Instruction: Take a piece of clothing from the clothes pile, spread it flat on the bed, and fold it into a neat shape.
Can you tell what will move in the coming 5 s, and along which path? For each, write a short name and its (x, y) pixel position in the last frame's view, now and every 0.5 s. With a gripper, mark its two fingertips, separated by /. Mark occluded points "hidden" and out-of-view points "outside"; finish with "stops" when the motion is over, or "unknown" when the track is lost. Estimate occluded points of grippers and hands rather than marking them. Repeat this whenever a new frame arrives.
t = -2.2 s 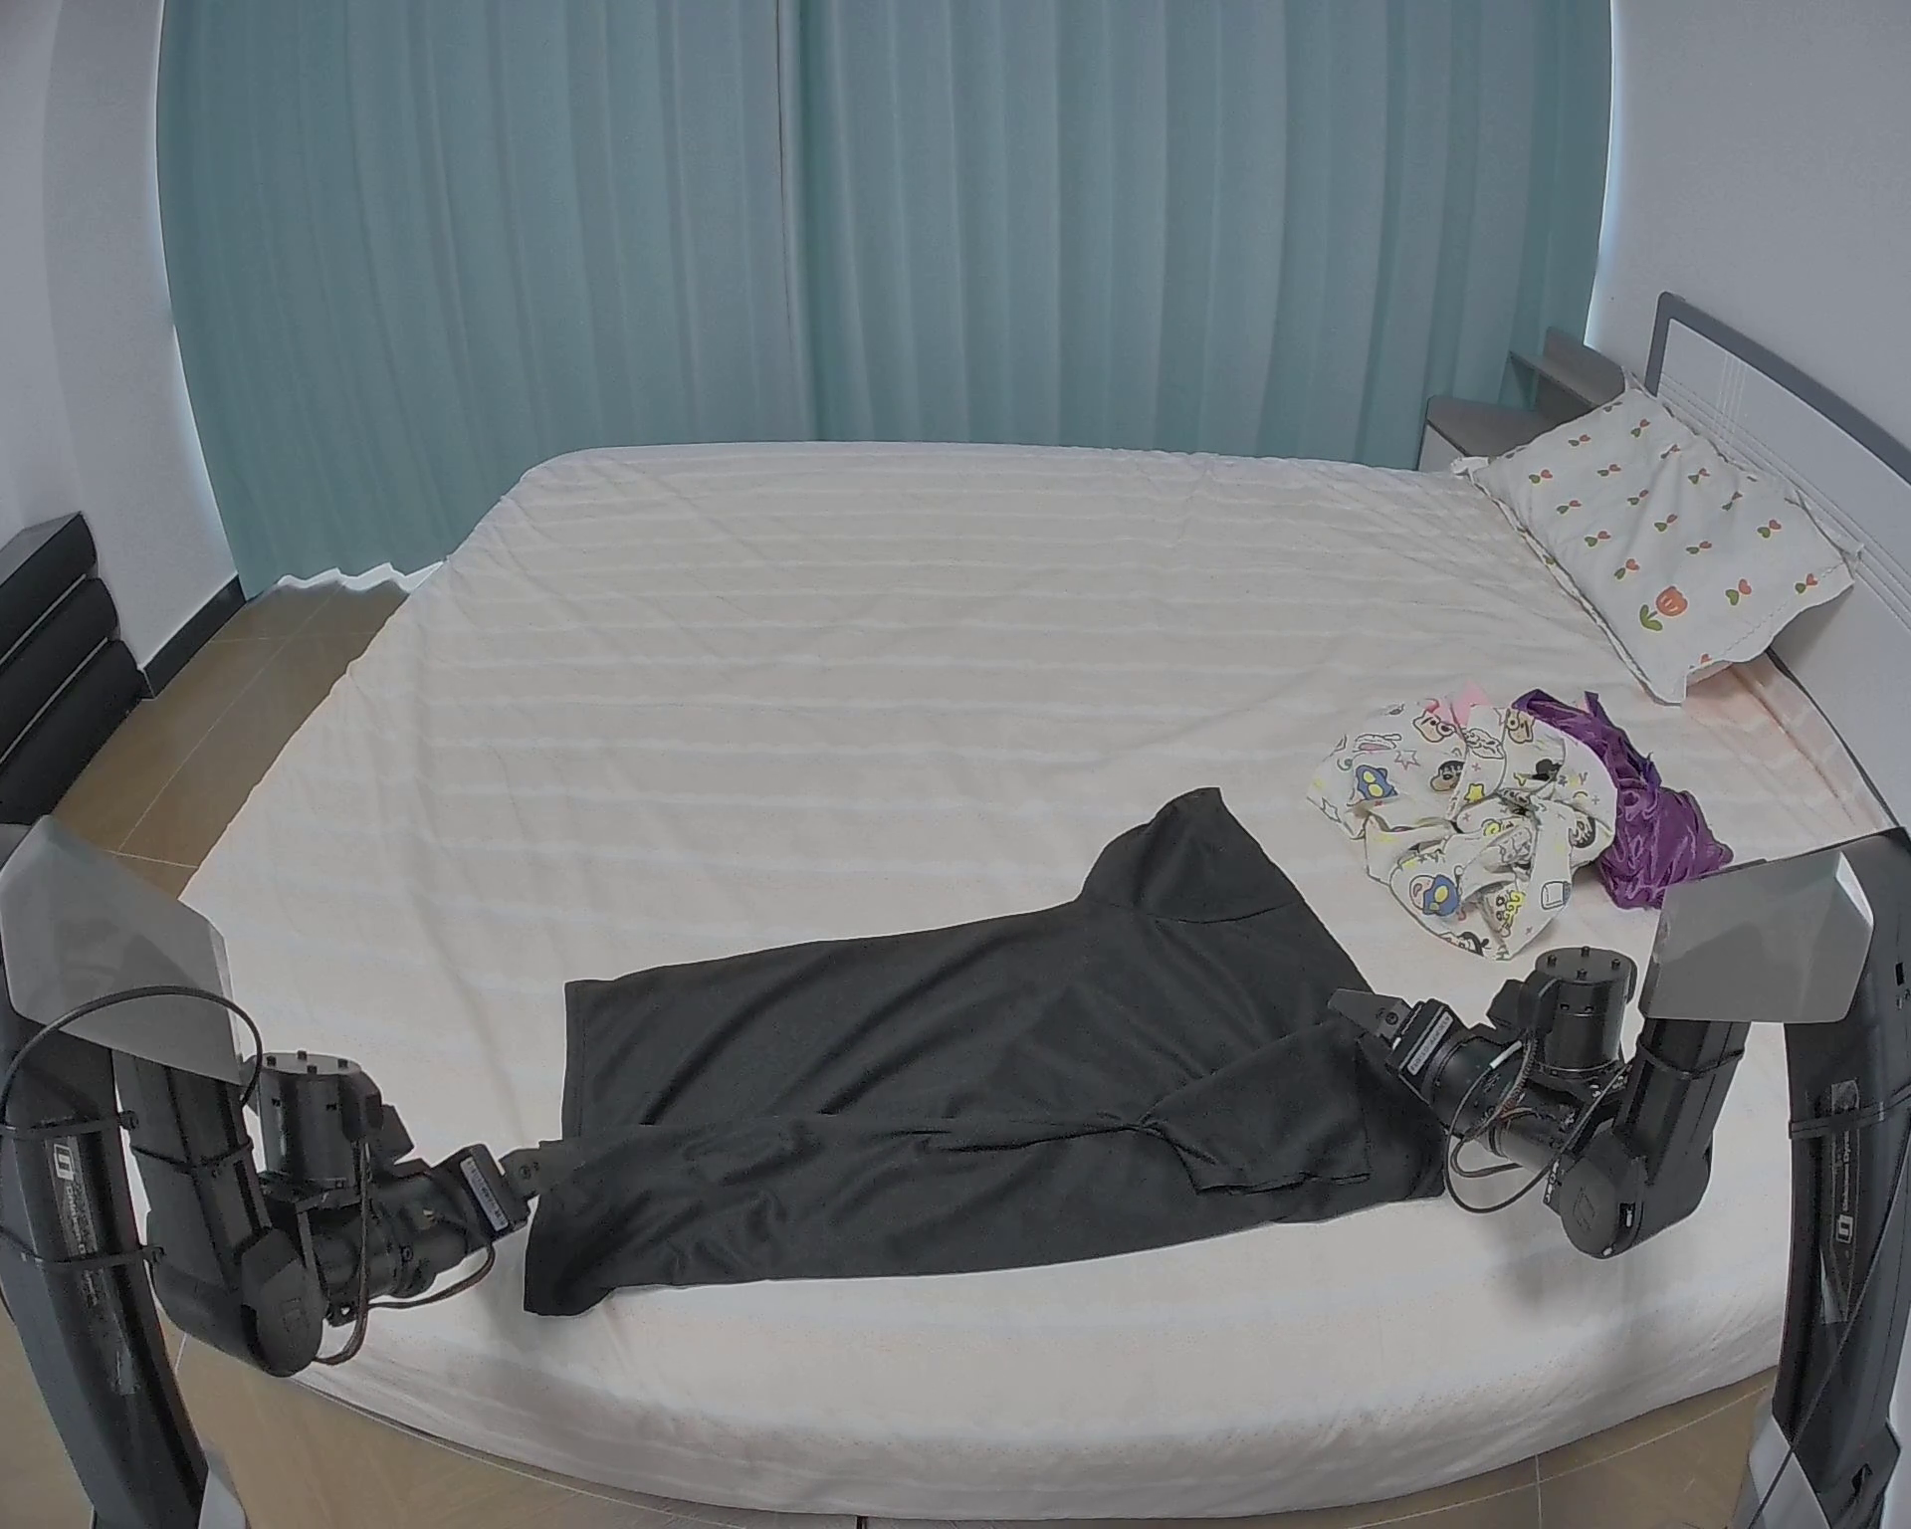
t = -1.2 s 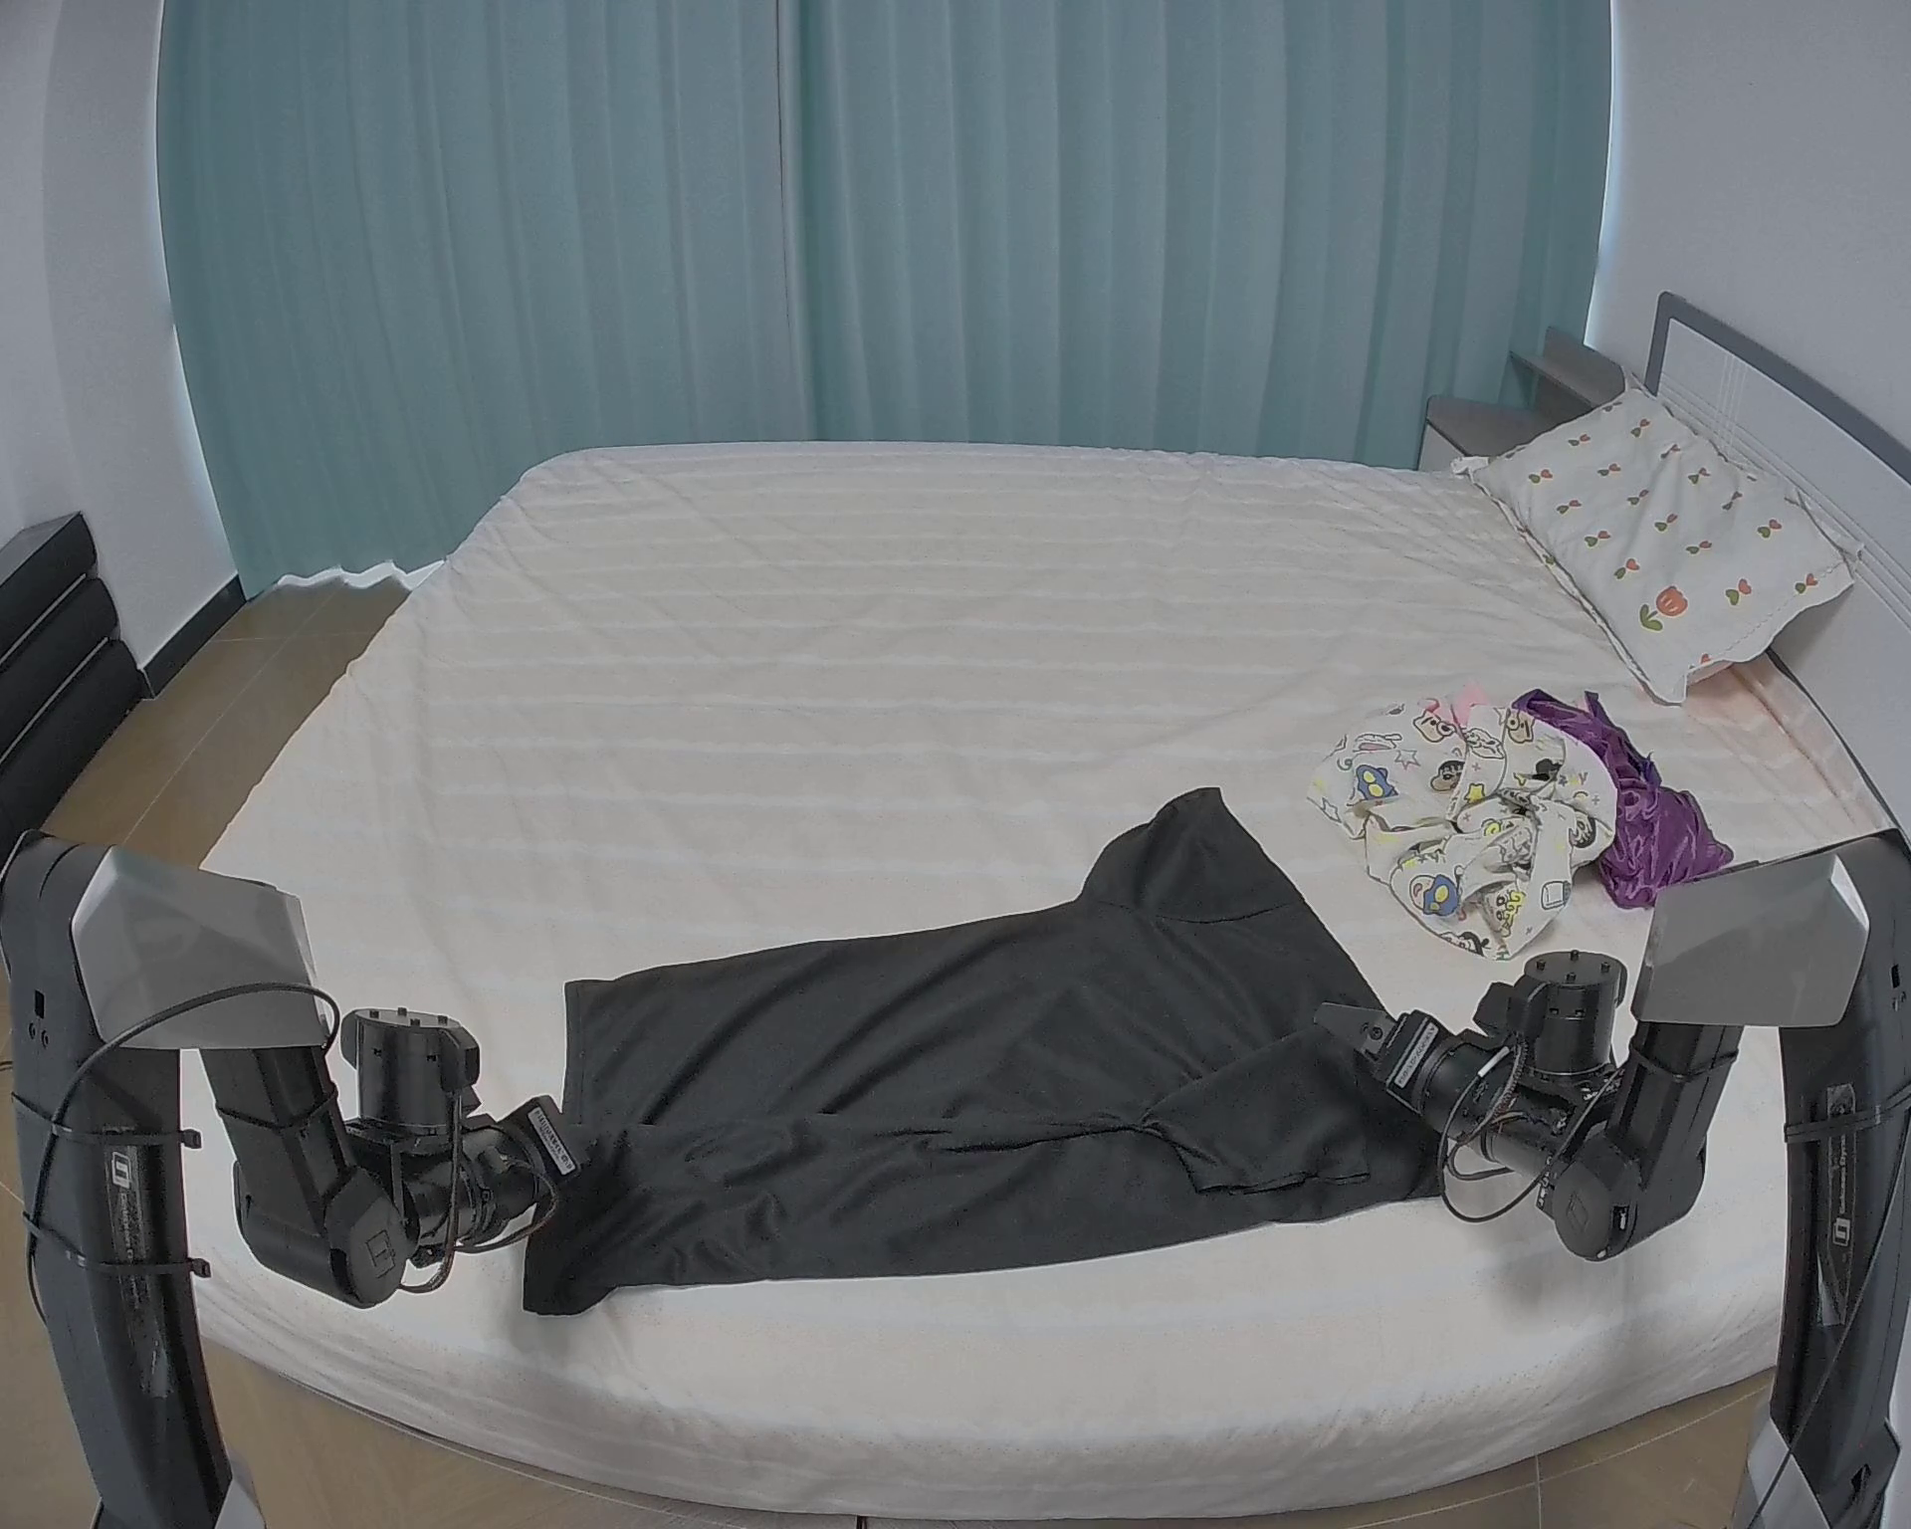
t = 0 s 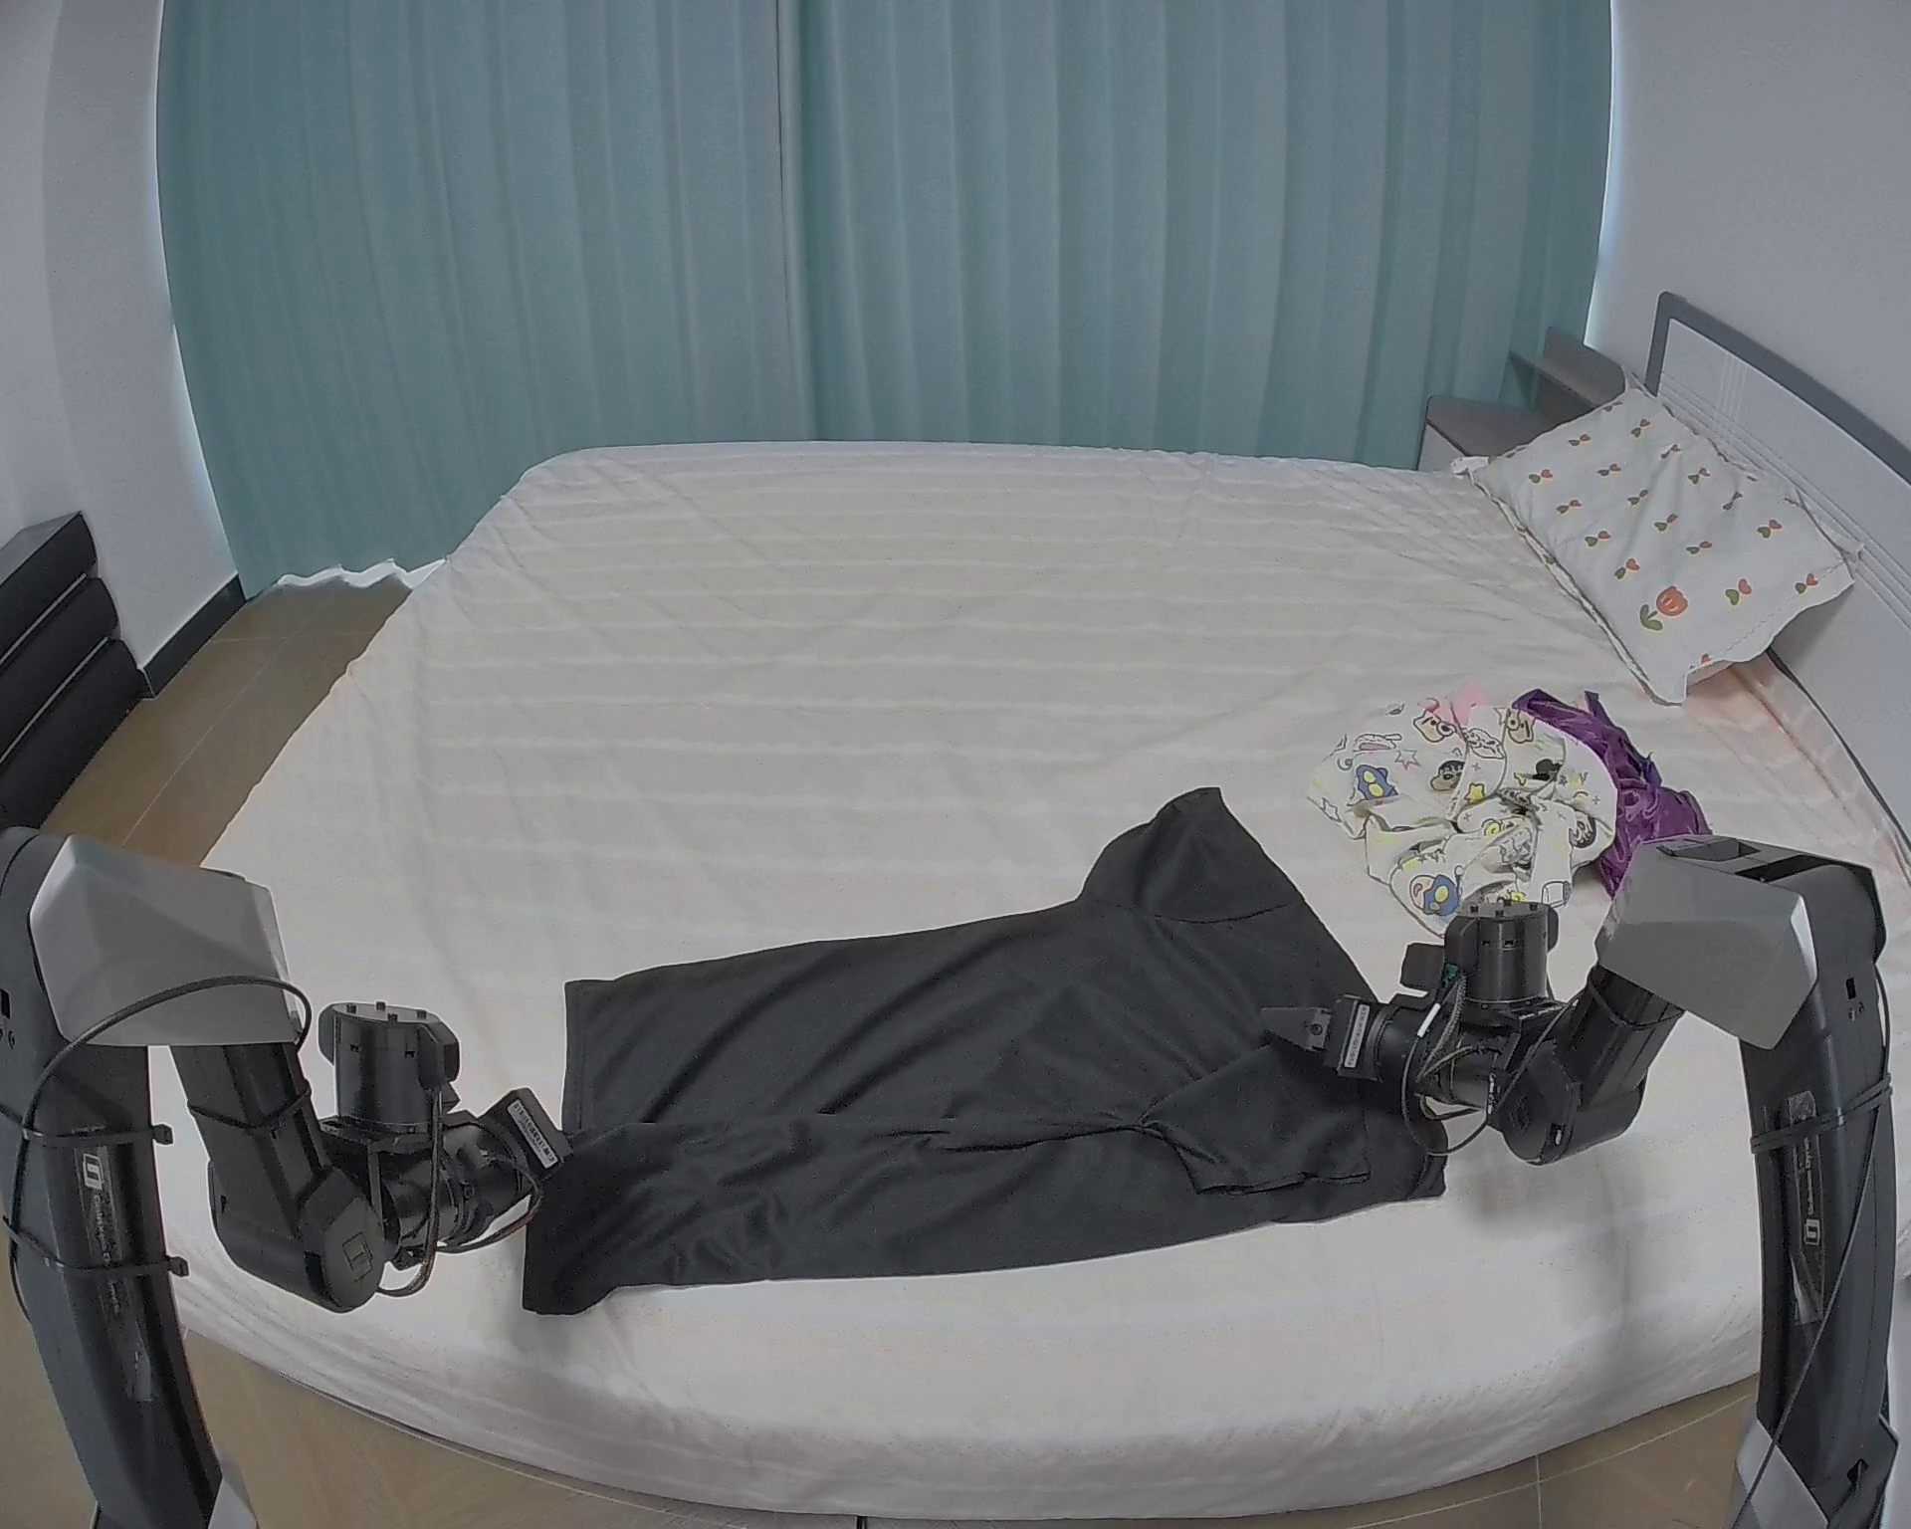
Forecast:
black T-shirt: (1018, 1090) (1018, 1090) (1016, 1085) (1020, 1086) (1019, 1096) (1016, 1100) (1011, 1095) (1009, 1093) (1009, 1093) (1009, 1098) (1011, 1143)
robot's left gripper: (556, 1143)/(560, 1139) (551, 1130)/(556, 1125) (522, 1102)/(527, 1098) (485, 1160)/(490, 1156) (484, 1241)/(489, 1237) (494, 1205)/(499, 1201) (508, 1132)/(513, 1128) (538, 1134)/(543, 1130) (518, 1166)/(580, 1122) (482, 1153)/(556, 1063) (468, 1132)/(534, 1032)
robot's right gripper: (1268, 1012)/(1350, 1028) (1323, 1012)/(1328, 1013) (1363, 975)/(1368, 977) (1414, 983)/(1418, 985) (1452, 1041)/(1455, 1043) (1438, 1009)/(1441, 1011) (1381, 999)/(1384, 1001) (1357, 1009)/(1361, 1011) (1334, 1000)/(1376, 1024) (1368, 920)/(1412, 994) (1376, 912)/(1415, 994)

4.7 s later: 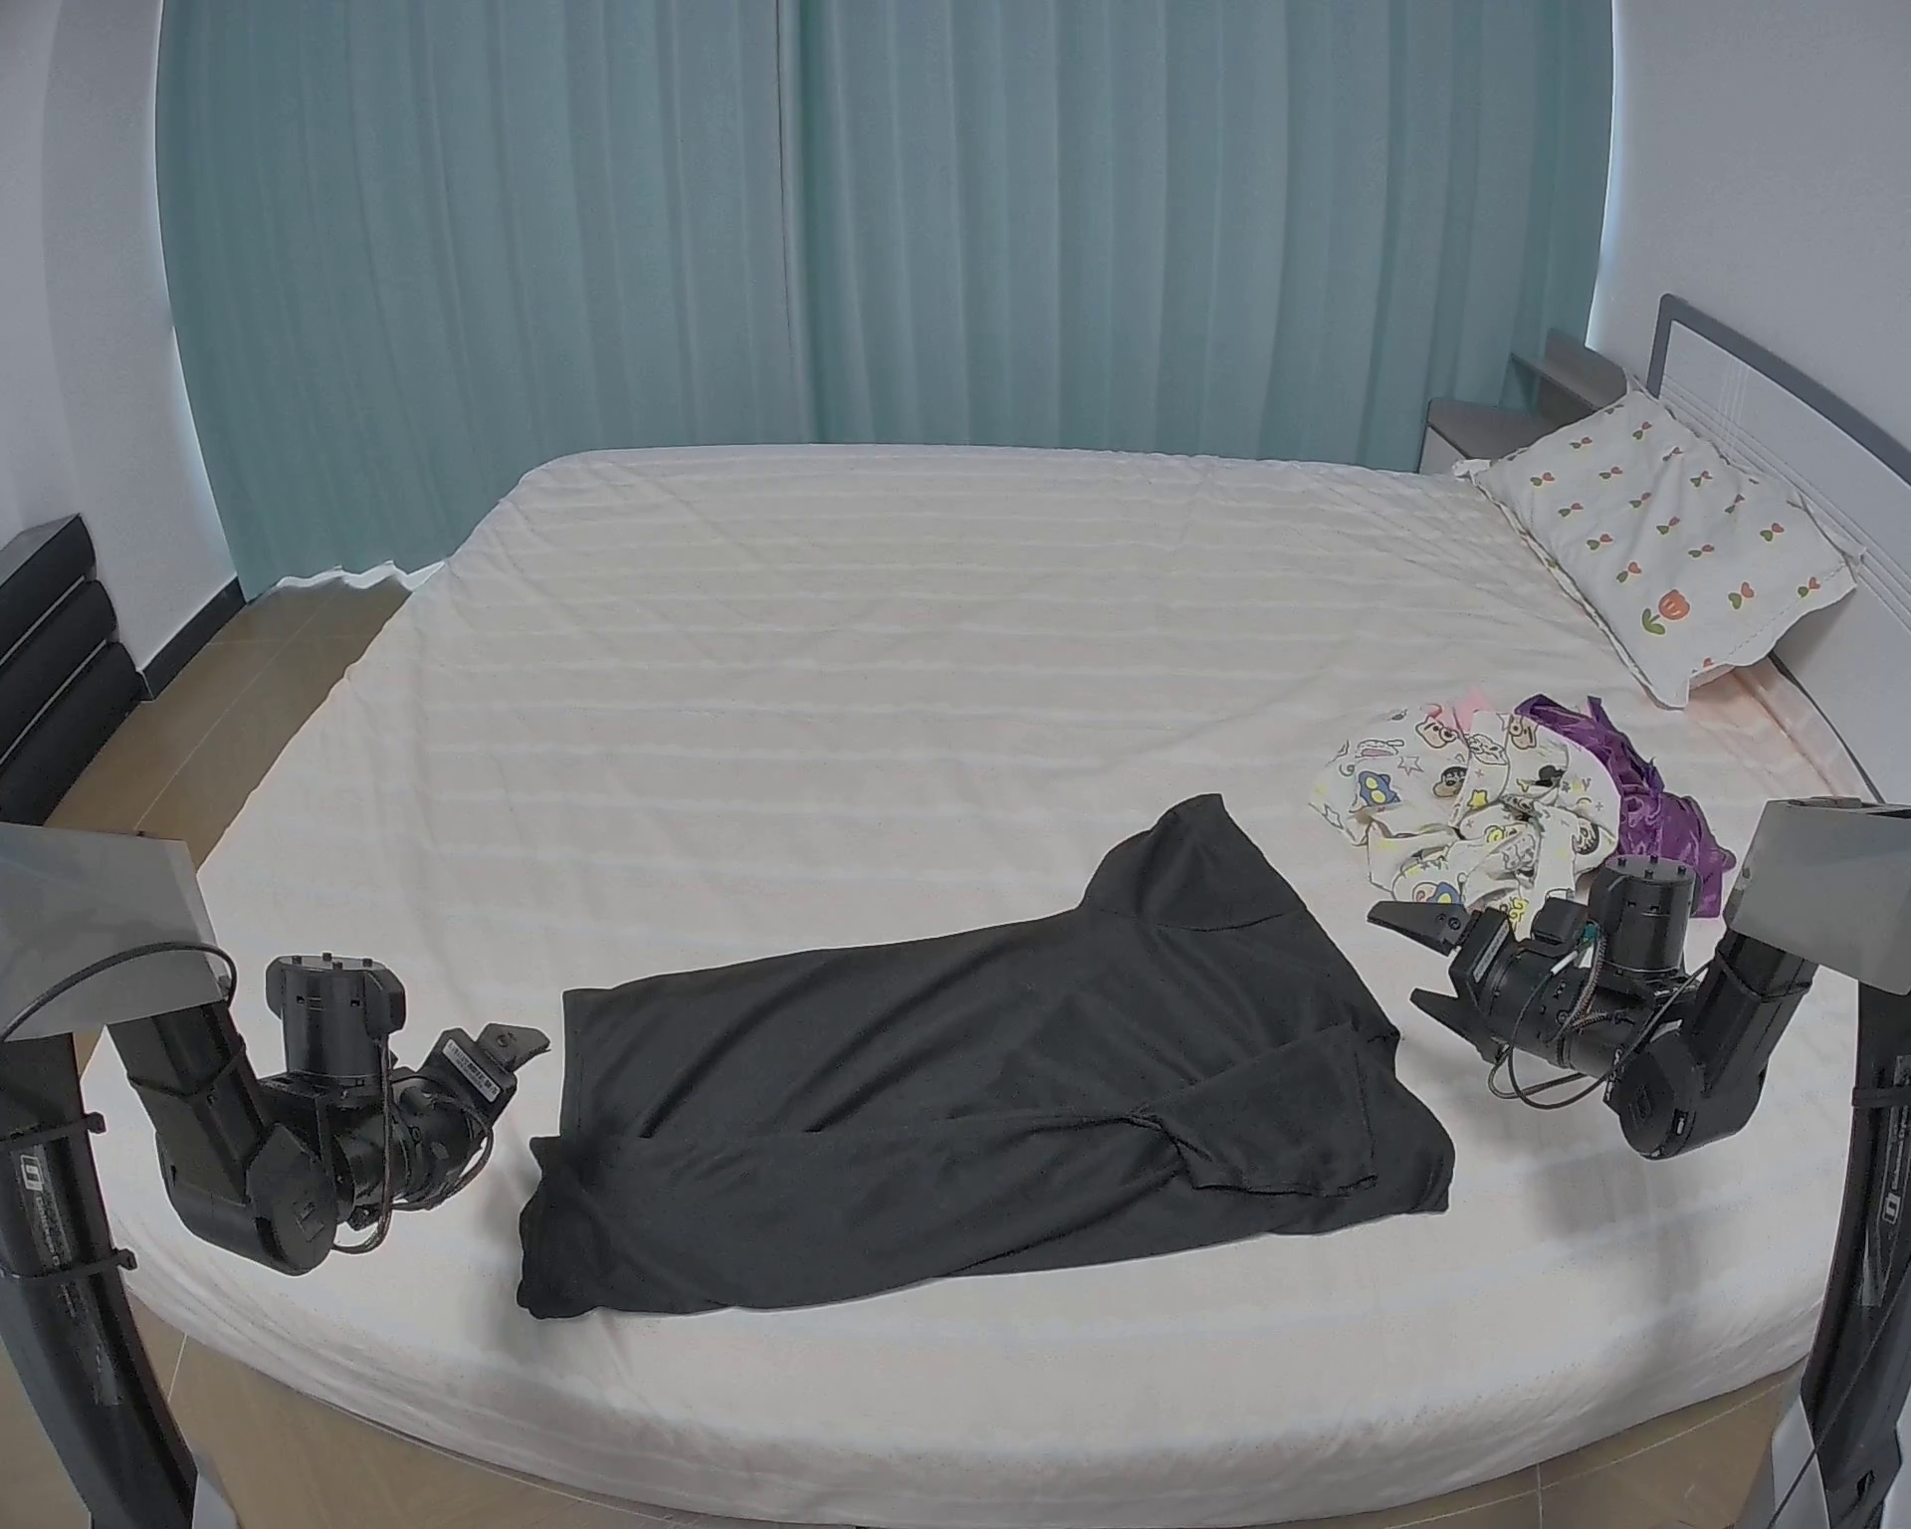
black T-shirt: (1009, 1102) (1012, 1171) (1012, 1173) (1012, 1175) (1012, 1177) (1012, 1177) (1012, 1177) (1007, 1167) (1000, 1156) (982, 1146) (974, 1144)
robot's left gripper: (475, 1142)/(542, 1043) (472, 1130)/(538, 1031) (494, 1090)/(580, 1019) (544, 1086)/(632, 1031) (576, 1059)/(582, 1055) (571, 1053)/(577, 1048) (570, 1050)/(576, 1045) (566, 1041)/(571, 1036) (540, 1017)/(545, 1012) (510, 977)/(516, 972) (508, 995)/(514, 991)
robot's right gripper: (1377, 911)/(1416, 992) (1367, 917)/(1407, 997) (1359, 922)/(1401, 1001) (1349, 934)/(1395, 1008) (1310, 912)/(1378, 965) (1243, 922)/(1331, 939) (1214, 925)/(1299, 940) (1275, 916)/(1280, 917) (1313, 895)/(1317, 896) (1342, 876)/(1346, 878) (1352, 899)/(1355, 901)

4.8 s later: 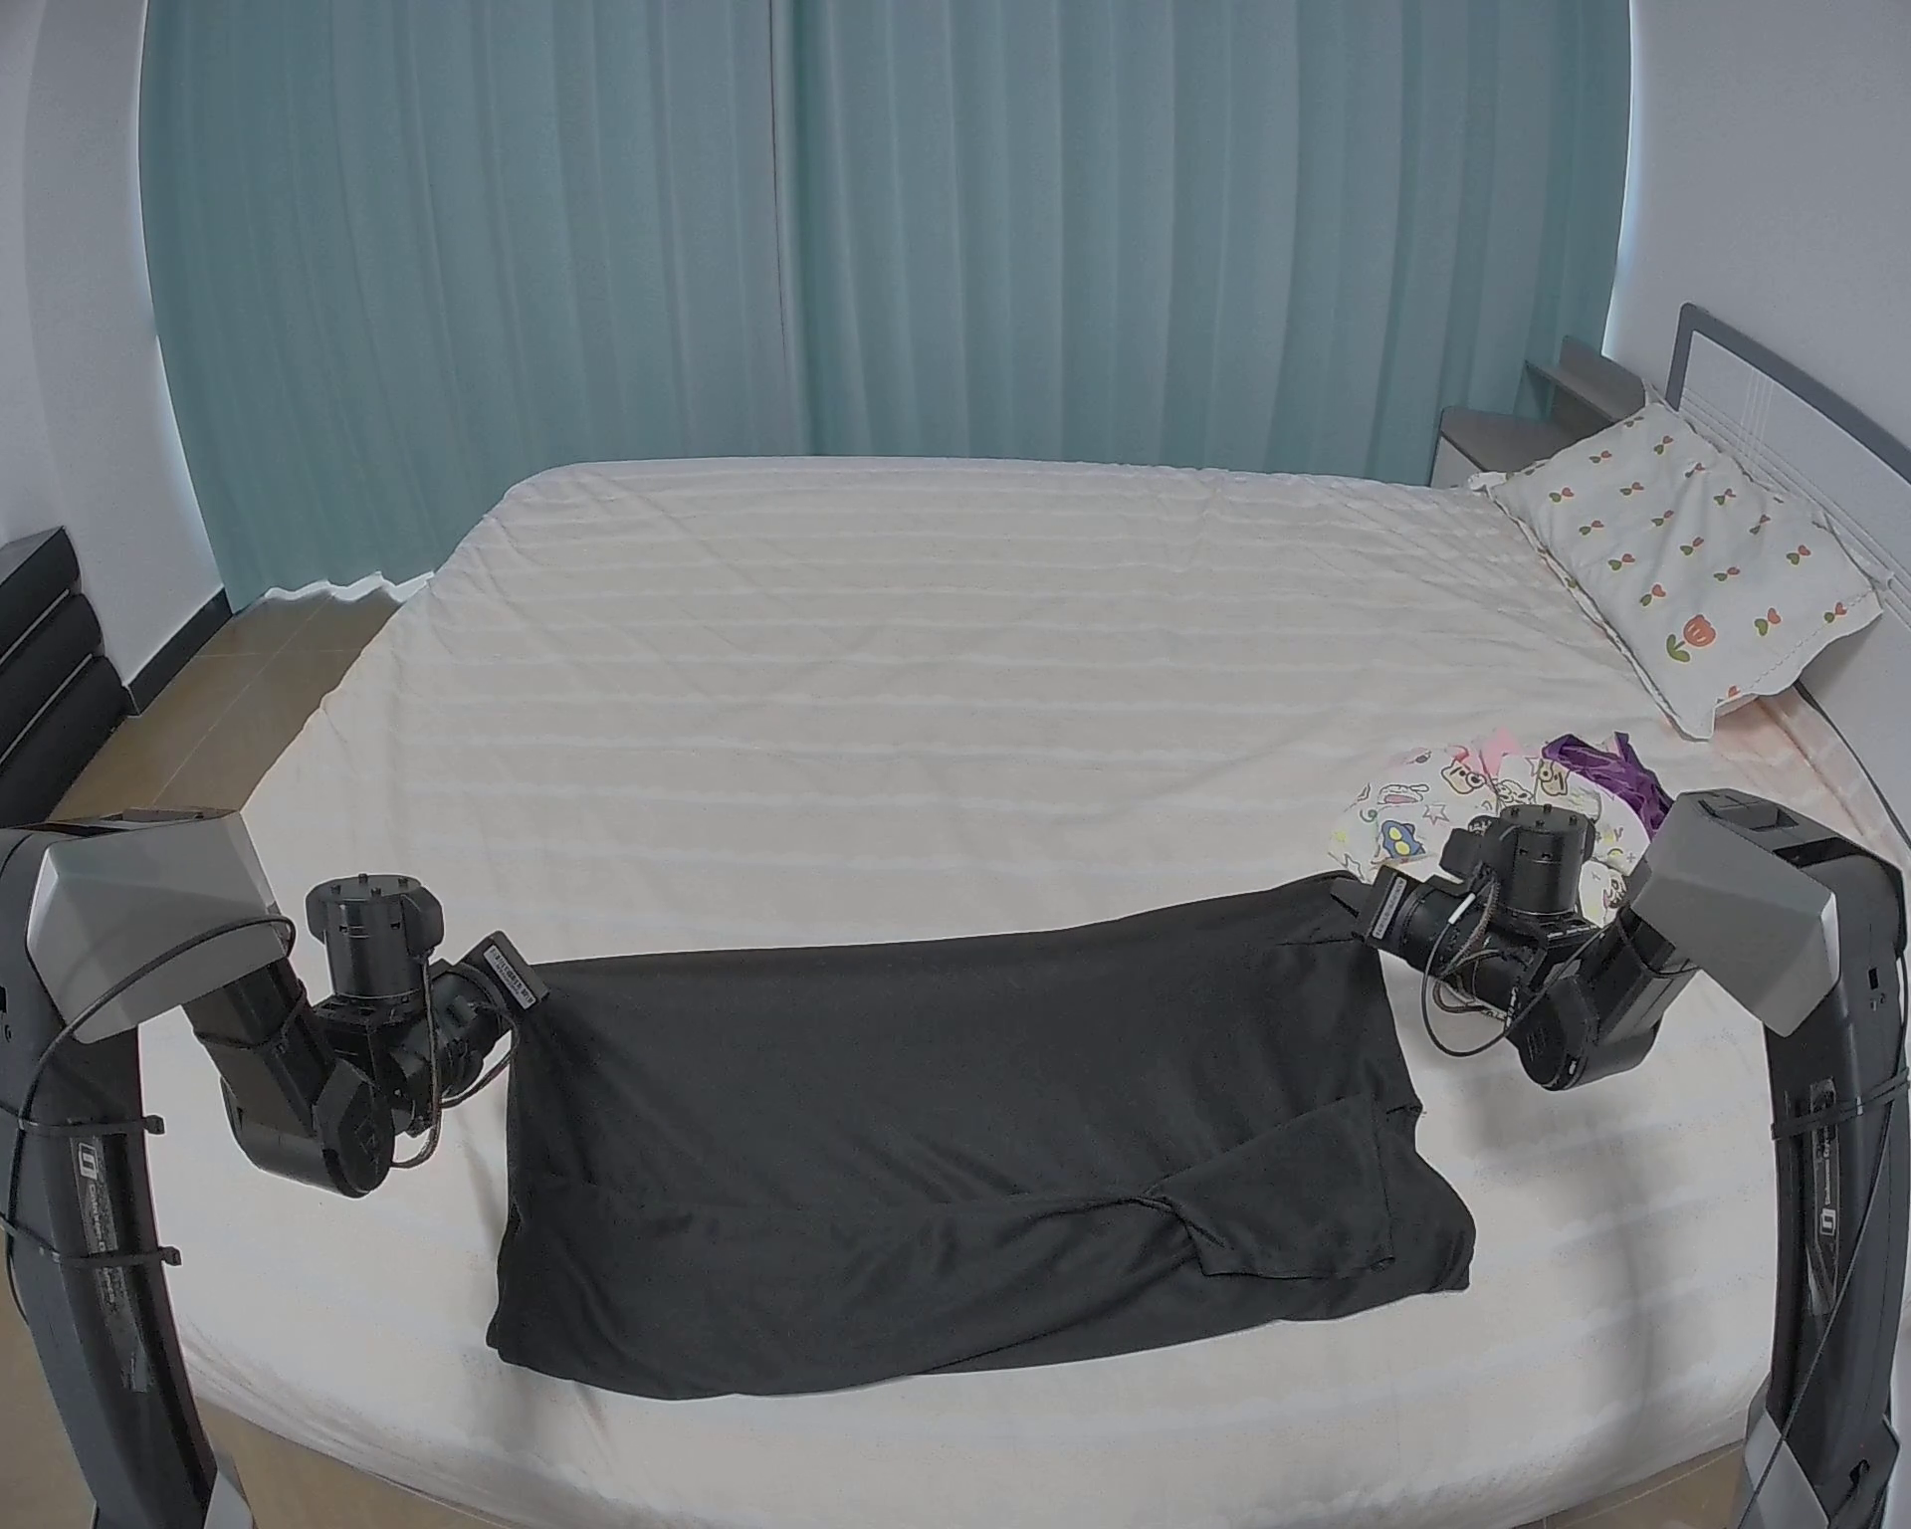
black T-shirt: (970, 1141) (979, 1149) (987, 1157) (981, 1149) (979, 1157) (985, 1192) (994, 1218) stops
robot's left gripper: (509, 974)/(515, 969) (499, 1034)/(505, 1030) (503, 1041)/(509, 1037) (511, 995)/(517, 991) (505, 1018)/(512, 1015) (494, 1068)/(500, 1065) (515, 1199)/(524, 1195) (465, 1224)/(559, 1174) (466, 1164)/(521, 1066) (505, 1190)/(560, 1091) (509, 1200)/(565, 1103)
robot's right gripper: (1348, 883)/(1352, 885) (1358, 930)/(1362, 931) (1362, 910)/(1366, 912) (1342, 883)/(1346, 885) (1351, 900)/(1355, 902) (1362, 962)/(1366, 964) (1364, 1048)/(1369, 1049) (1346, 1042)/(1419, 1059) (1296, 1016)/(1367, 1048) (1283, 1029)/(1358, 1055) (1321, 1061)/(1325, 1061)

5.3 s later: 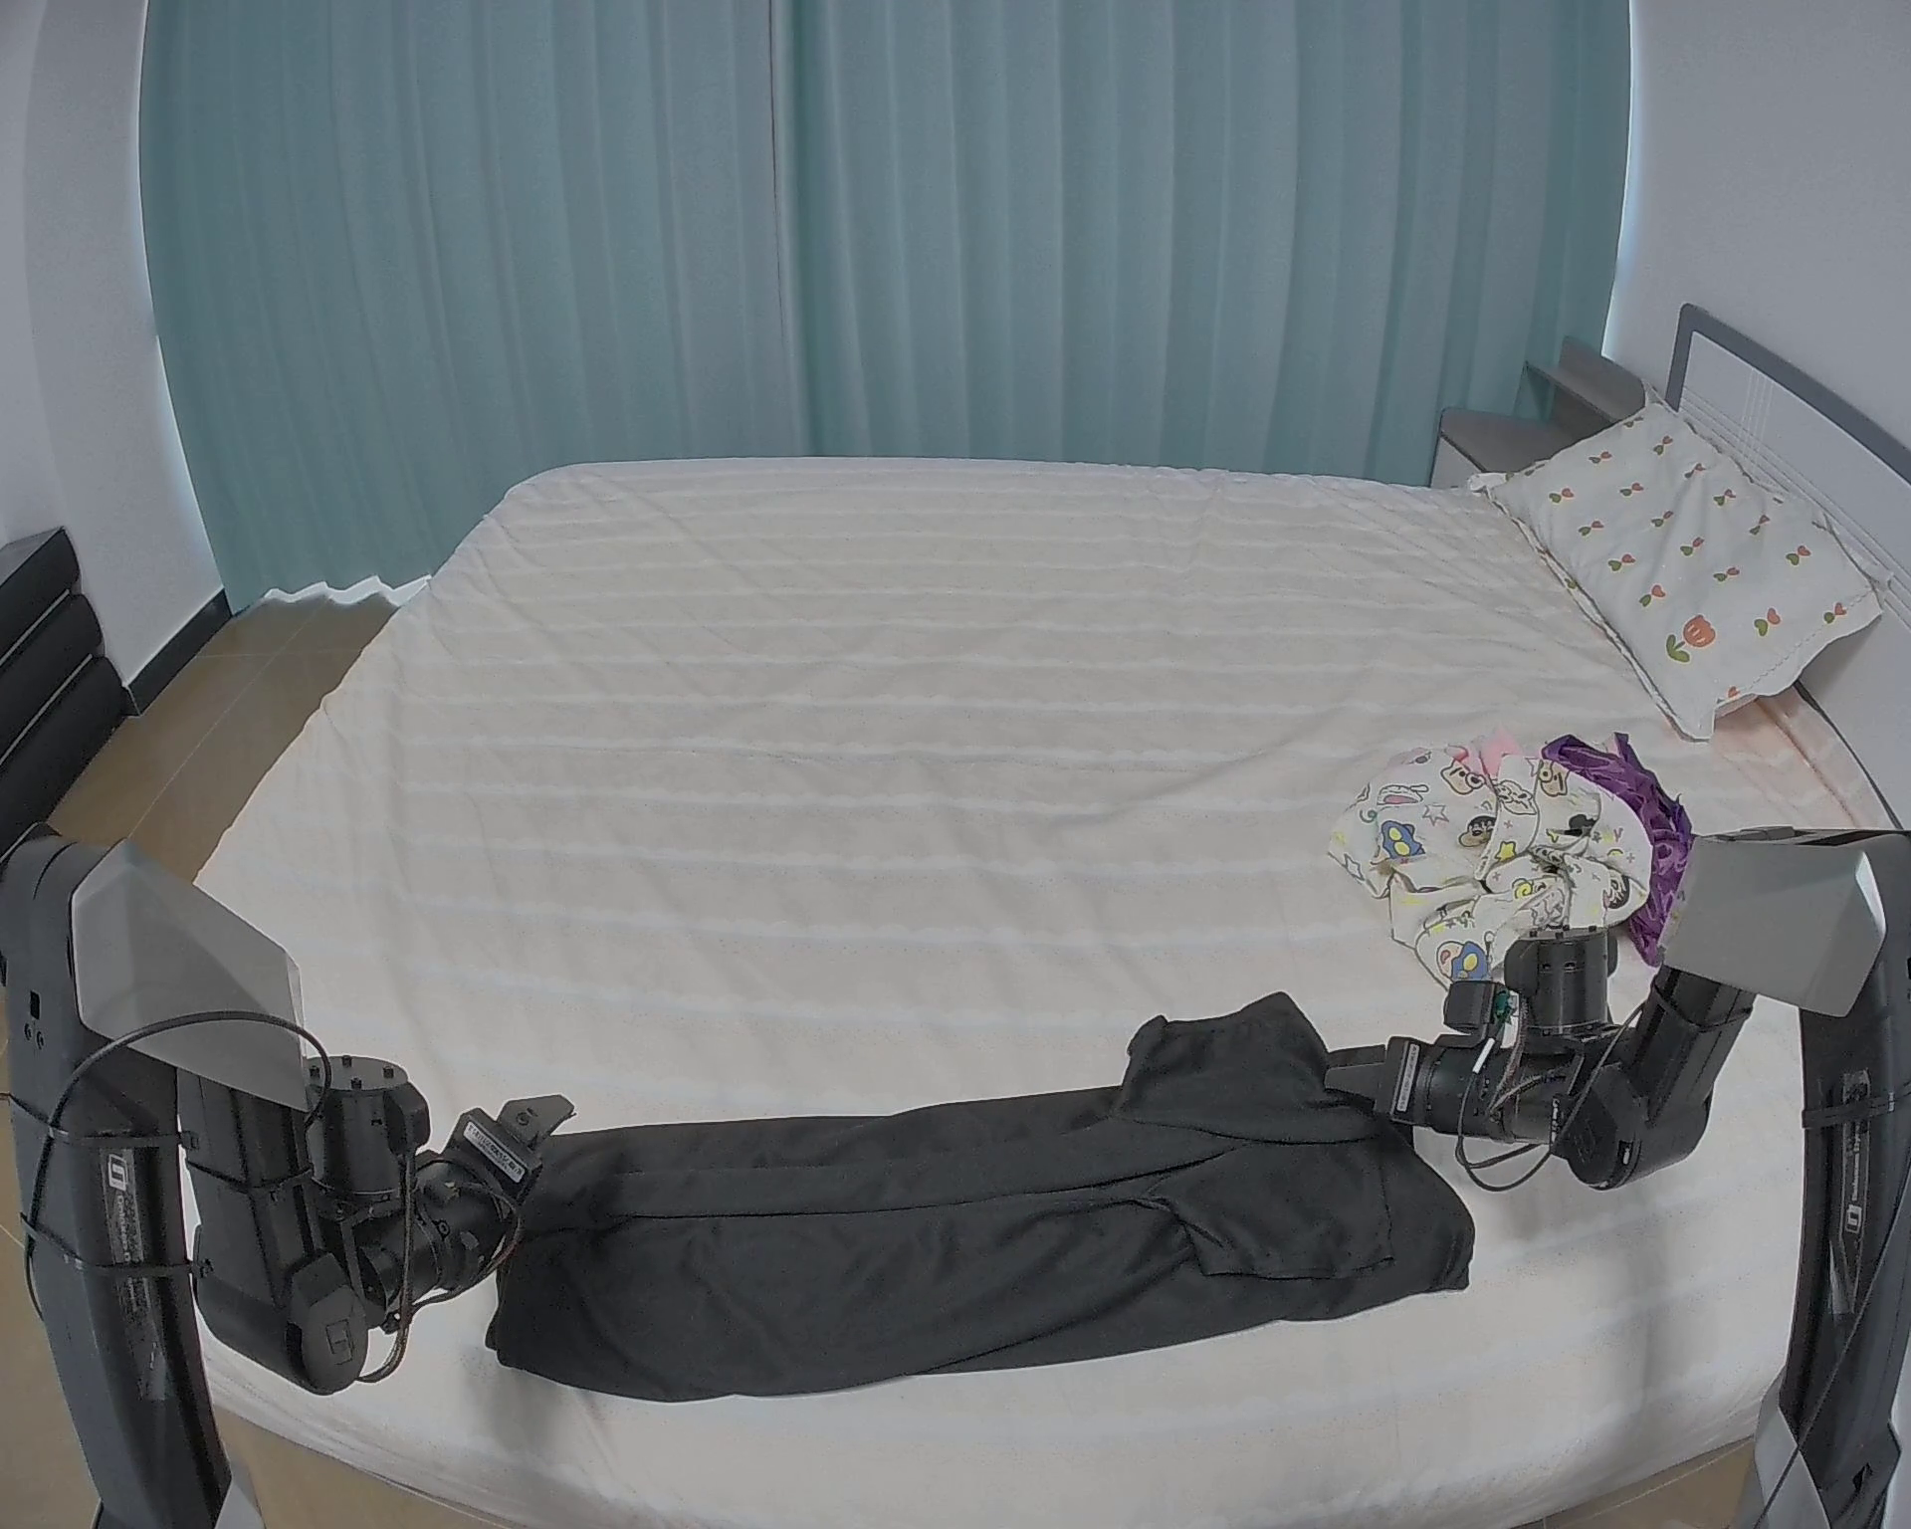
black T-shirt: (997, 1221) (988, 1227) (988, 1227) (988, 1227) (988, 1227) (986, 1226) (976, 1219) (977, 1213) (982, 1173) (985, 1135) (985, 1129)
robot's left gripper: (509, 1204)/(565, 1107) (509, 1207)/(566, 1110) (481, 1171)/(548, 1084) (491, 1120)/(573, 1051) (506, 1168)/(591, 1109) (524, 1131)/(530, 1126) (513, 1103)/(520, 1097) (459, 1121)/(533, 1045) (468, 1174)/(543, 1092) (494, 1242)/(574, 1164) (517, 1210)/(549, 1180)
robot's right gripper: (1333, 1074)/(1336, 1075) (1373, 1100)/(1377, 1102) (1349, 1100)/(1415, 1114) (1351, 1065)/(1419, 1091) (1350, 1065)/(1417, 1092) (1350, 1060)/(1417, 1090) (1356, 1037)/(1420, 1076) (1361, 1019)/(1424, 1062) (1384, 1002)/(1446, 1074) (1381, 1022)/(1434, 1106) (1376, 1035)/(1430, 1118)

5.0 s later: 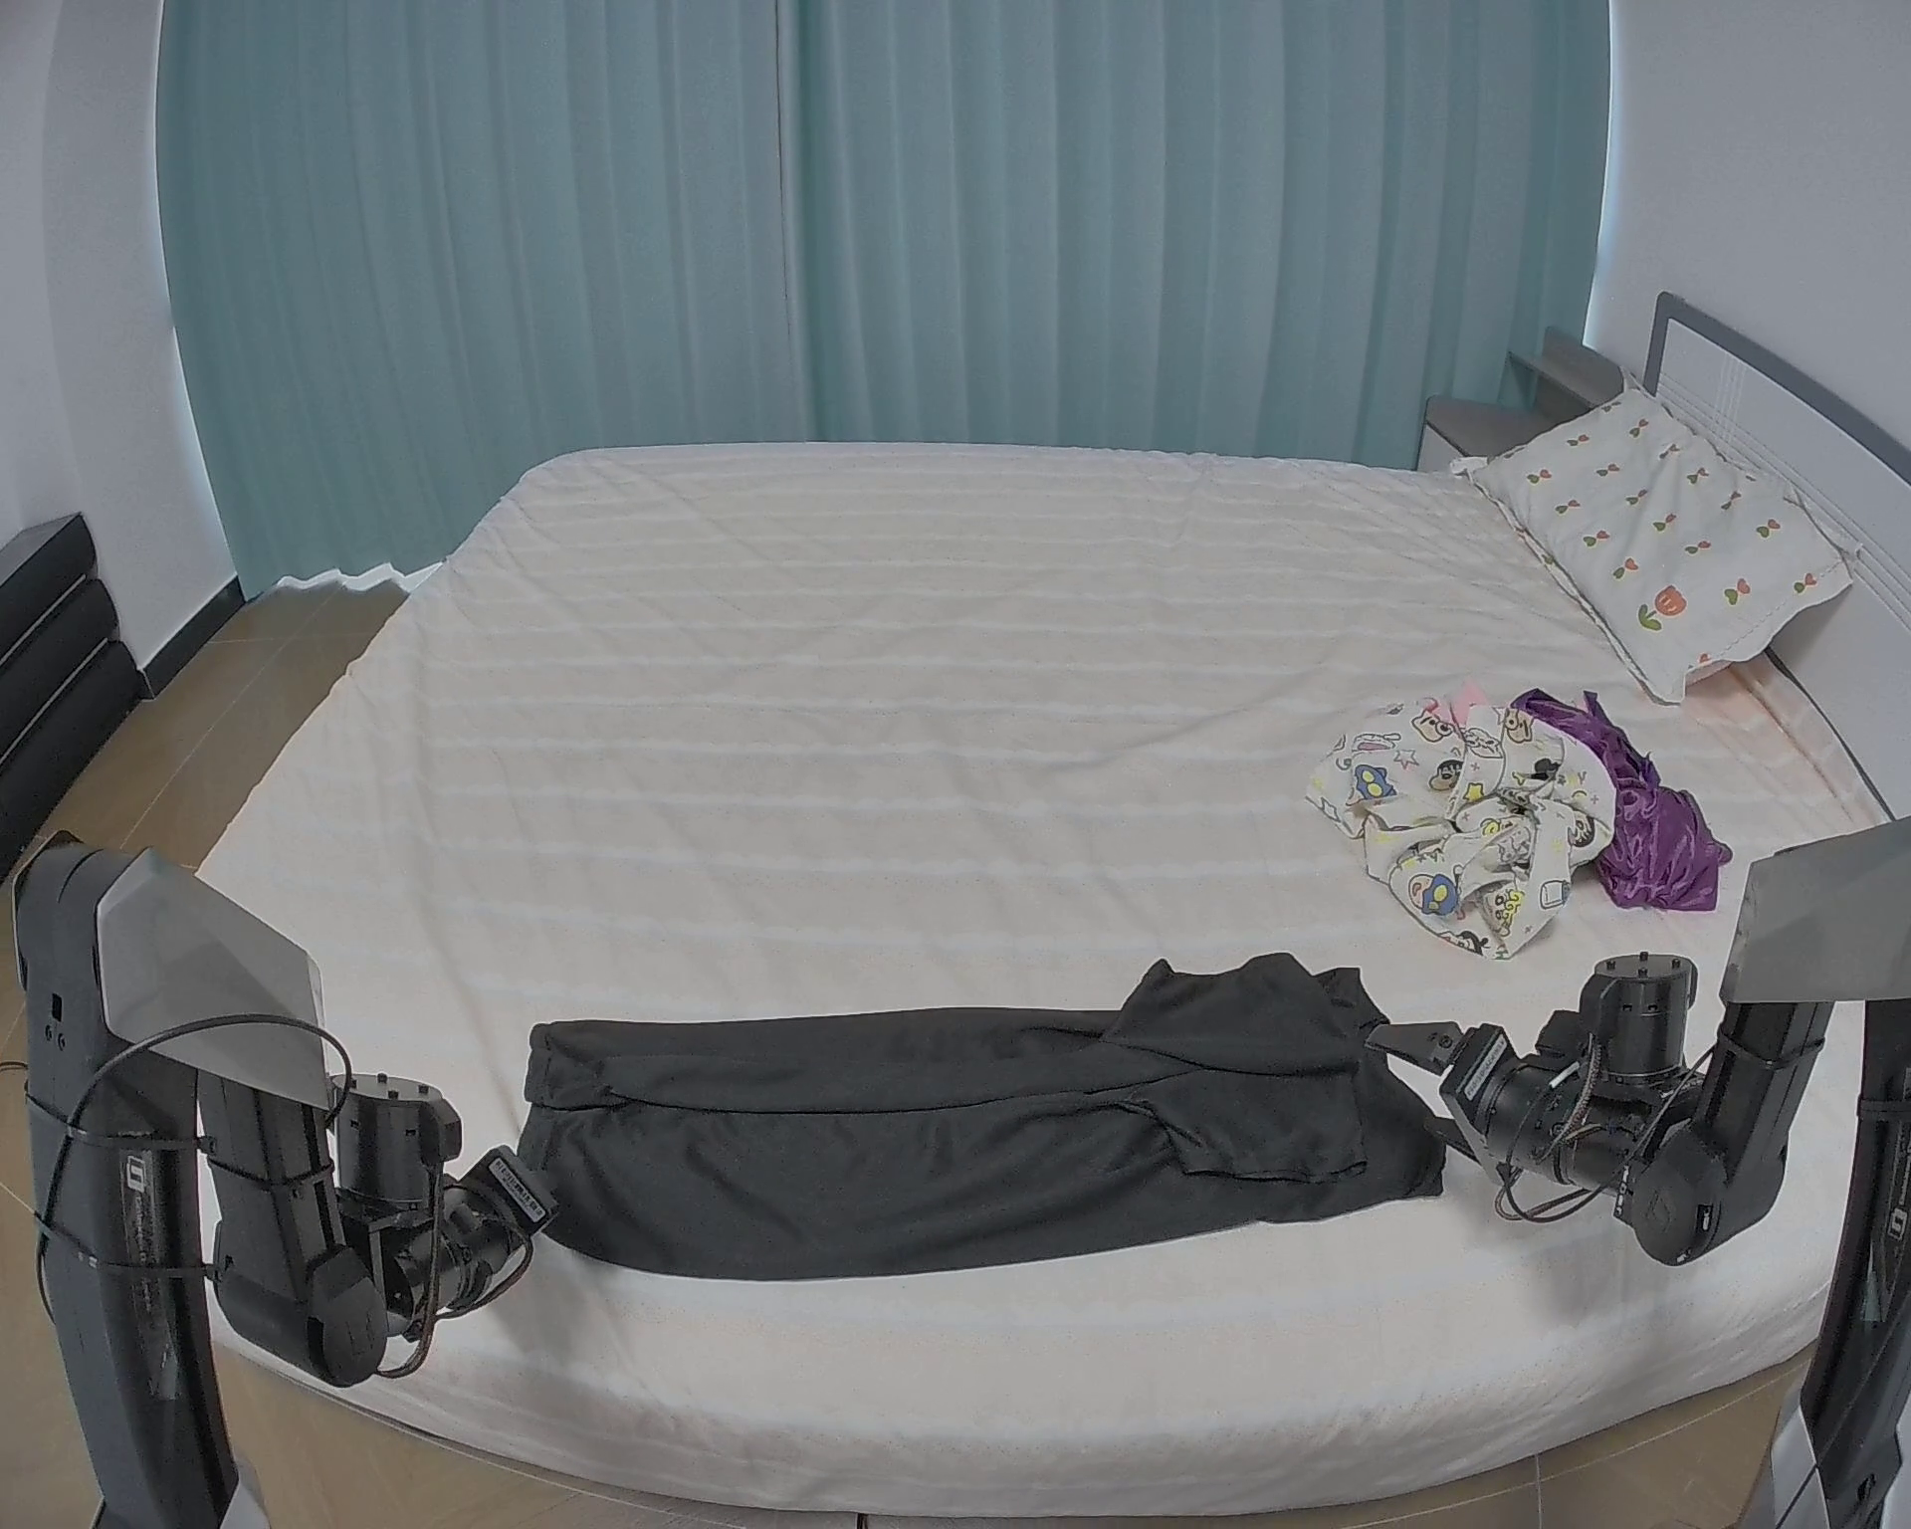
robot's left gripper: (517, 1210)/(549, 1180) (510, 1254)/(515, 1251) (460, 1272)/(546, 1209) (461, 1207)/(525, 1115) stops
robot's right gripper: (1376, 1035)/(1430, 1118) (1378, 1035)/(1431, 1117) (1378, 1046)/(1435, 1124) (1328, 1031)/(1391, 1105) (1241, 1076)/(1322, 1140) (1209, 1111)/(1296, 1172) (1220, 1126)/(1310, 1187) (1225, 1141)/(1318, 1199) (1253, 1144)/(1289, 1168) (1289, 1155)/(1294, 1158) (1302, 1182)/(1307, 1185)

